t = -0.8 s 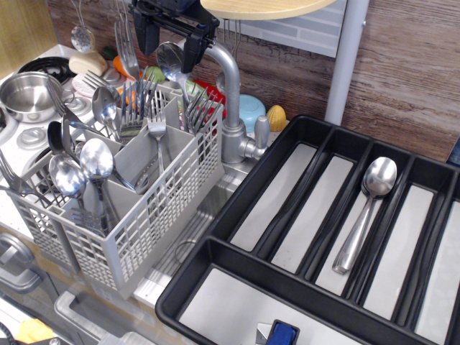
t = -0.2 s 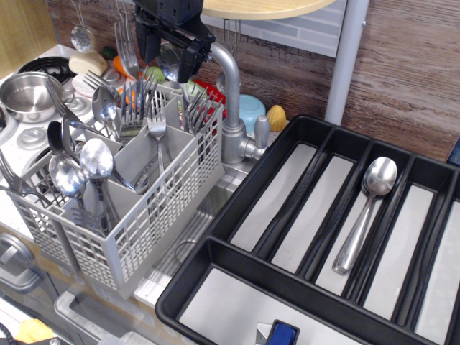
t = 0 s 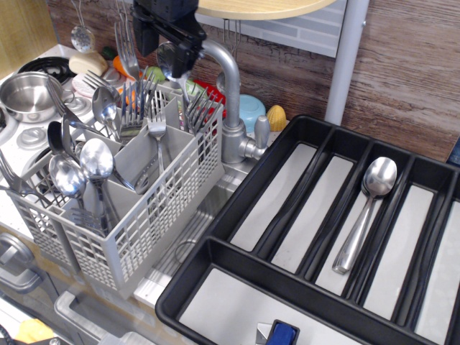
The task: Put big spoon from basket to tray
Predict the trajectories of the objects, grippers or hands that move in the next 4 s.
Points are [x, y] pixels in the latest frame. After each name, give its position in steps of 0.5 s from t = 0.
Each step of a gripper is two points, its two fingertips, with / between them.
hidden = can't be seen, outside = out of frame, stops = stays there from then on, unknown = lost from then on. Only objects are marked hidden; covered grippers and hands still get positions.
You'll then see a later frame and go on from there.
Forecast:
big silver spoon: [184, 98] [184, 98] [184, 99] [185, 101] [178, 74] [180, 43] [234, 38] [263, 74] [286, 111]
black robot gripper: [145, 56]/[178, 78] [142, 46]/[171, 70] [147, 49]/[169, 69] [165, 72]/[174, 77] outside outside outside outside [262, 57]/[271, 61]

